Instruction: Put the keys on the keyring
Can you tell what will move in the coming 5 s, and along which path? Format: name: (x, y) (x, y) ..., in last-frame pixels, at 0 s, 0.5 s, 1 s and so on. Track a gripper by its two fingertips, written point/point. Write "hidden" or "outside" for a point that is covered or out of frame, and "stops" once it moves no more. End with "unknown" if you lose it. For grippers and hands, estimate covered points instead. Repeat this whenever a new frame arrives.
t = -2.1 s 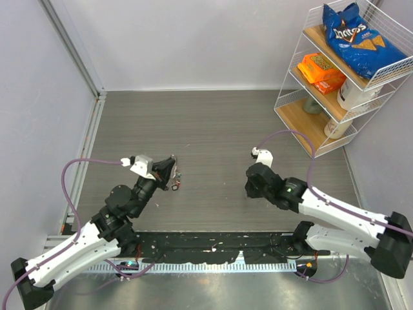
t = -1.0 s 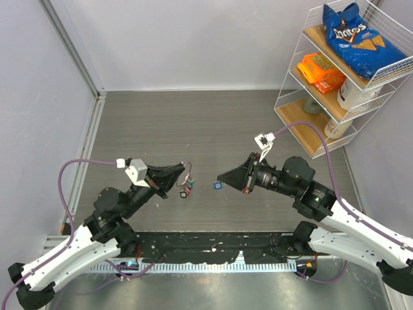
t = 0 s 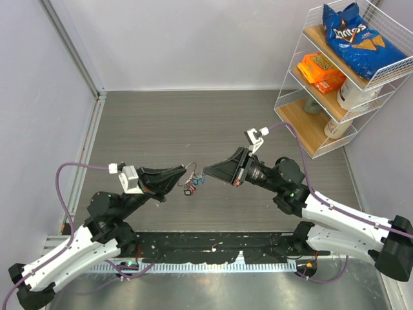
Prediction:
keyring with tagged keys: (190, 180) (190, 179) (189, 176) (188, 174) (188, 175) (188, 175) (189, 176) (188, 175) (188, 174) (187, 174) (183, 175)
key with blue tag: (203, 178) (198, 176) (196, 173) (193, 170) (191, 170) (187, 171) (184, 171) (182, 171) (182, 169) (193, 198) (195, 184)
robot's left gripper: (185, 167)/(185, 168) (185, 167)/(185, 167) (184, 165)/(185, 165) (182, 164)/(182, 164) (181, 164)/(181, 165) (181, 165)/(181, 165) (181, 165)/(181, 165) (181, 164)/(181, 164) stops
robot's right gripper: (204, 169)/(204, 169) (197, 166)/(197, 166) (193, 163)/(193, 163) (190, 164)/(189, 164) (188, 163)/(188, 164) (187, 162)/(187, 163) (185, 161)/(185, 162) (183, 162)/(183, 162) (180, 161)/(180, 161) (175, 160)/(175, 160) (188, 162)/(188, 162)

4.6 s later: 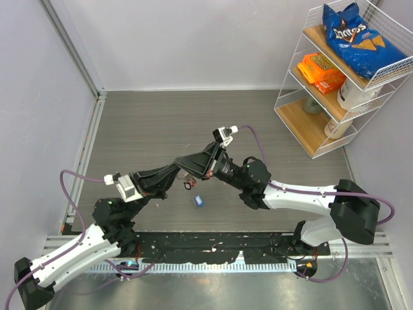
keyring with tagged keys: (187, 174) (181, 176) (175, 177) (168, 180) (161, 181) stops
key with blue tag: (198, 200) (194, 178) (189, 156) (189, 154) (189, 154) (189, 154) (189, 154) hidden hidden (186, 155) (185, 156)
robot's left gripper: (181, 163)/(181, 163) (179, 161)/(179, 161) (172, 157)/(172, 158) (162, 162)/(163, 162) (156, 163)/(156, 163) (154, 165)/(154, 165) (154, 165)/(155, 165) stops
robot's right gripper: (175, 160)/(175, 160) (198, 162)/(197, 163) (207, 154)/(219, 151) (205, 151)/(218, 142) (192, 152)/(197, 135) (193, 159)/(189, 146) (191, 160)/(185, 148) (189, 156)/(184, 145) (189, 159)/(183, 148) (188, 156)/(187, 156) (188, 157)/(187, 157)

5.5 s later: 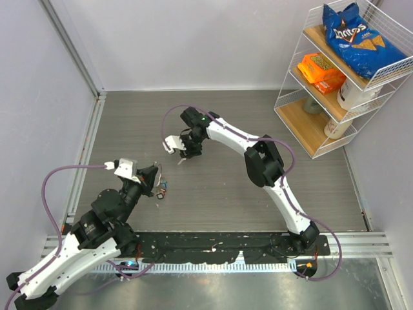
key with blue tag: (185, 156) (185, 156) (185, 156) (185, 156) hidden hidden hidden hidden (187, 158) (194, 164) (213, 185)
robot's right gripper: (188, 159)/(184, 150) (184, 155)/(179, 144) (189, 162)/(183, 151) (190, 164)/(184, 155) (190, 165)/(189, 164) (193, 159)/(193, 158) (174, 146)/(175, 145) (179, 152)/(180, 152) (186, 151)/(186, 151) (196, 158)/(196, 158) (211, 182)/(212, 182)

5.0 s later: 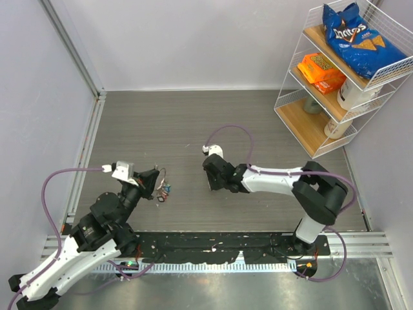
keyring with tagged keys: (162, 187) (165, 187) (168, 185) (168, 186) (167, 189) (168, 188) (170, 187) (165, 192) (176, 196) (184, 193) (180, 194)
key with blue tag: (213, 185) (214, 186) (214, 186) hidden (214, 186) (214, 186) hidden hidden (221, 227) (224, 230) (225, 230)
robot's left gripper: (157, 170)/(158, 170) (157, 171)/(158, 171) (162, 172)/(163, 172) (163, 173)/(163, 173) (162, 174)/(162, 174) (163, 174)/(164, 174) (164, 173)/(164, 174) (164, 174)/(165, 174) (173, 177)/(173, 177) (180, 180)/(180, 180) (179, 178)/(179, 178)
robot's right gripper: (212, 182)/(212, 182) (222, 177)/(226, 175) (222, 197)/(233, 190) (224, 192)/(227, 177) (222, 200)/(219, 188) (218, 196)/(215, 187) (215, 193)/(214, 189) (216, 187)/(216, 187) (212, 187)/(212, 186) (212, 189)/(213, 187) (217, 193)/(228, 171)

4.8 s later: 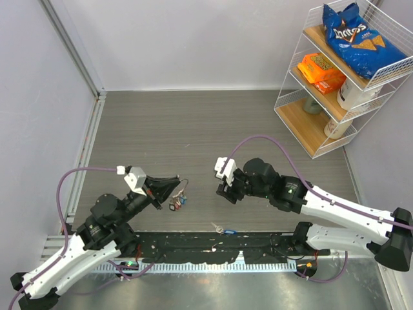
key with blue tag: (225, 230) (225, 230) (225, 230) hidden hidden hidden (219, 199) (221, 199) stops
robot's right gripper: (217, 193)/(222, 180) (225, 171)/(245, 156) (217, 226)/(224, 215) (217, 227)/(219, 225) (215, 226)/(216, 225) (210, 216)/(211, 216) (213, 189)/(214, 189) (214, 183)/(220, 179) (215, 194)/(221, 191) (216, 194)/(222, 192) (218, 195)/(218, 195)

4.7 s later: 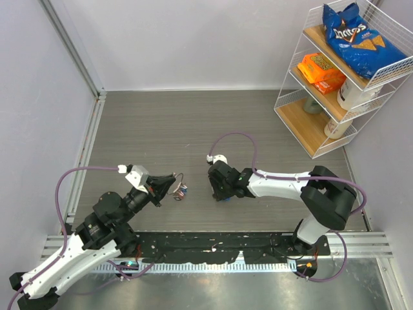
keyring with tagged keys: (179, 189) (180, 189) (181, 192) (185, 194) (183, 197) (185, 195) (184, 196) (186, 194) stops
key with blue tag: (223, 198) (221, 194) (215, 189) (218, 198) (230, 209) (230, 209) (230, 209) (230, 209) (230, 209) (228, 205) (225, 196)
robot's left gripper: (174, 177)/(175, 177) (175, 177)/(175, 177) (179, 179)/(179, 180) (183, 181)/(183, 181) stops
robot's right gripper: (216, 196)/(221, 194) (219, 193)/(220, 193) (215, 184)/(216, 183) (219, 195)/(219, 195) (226, 201)/(228, 200) (224, 195)/(229, 192) (226, 199)/(230, 197) (226, 202)/(230, 199) (227, 201)/(229, 200) (226, 201)/(227, 201) (222, 193)/(223, 192)

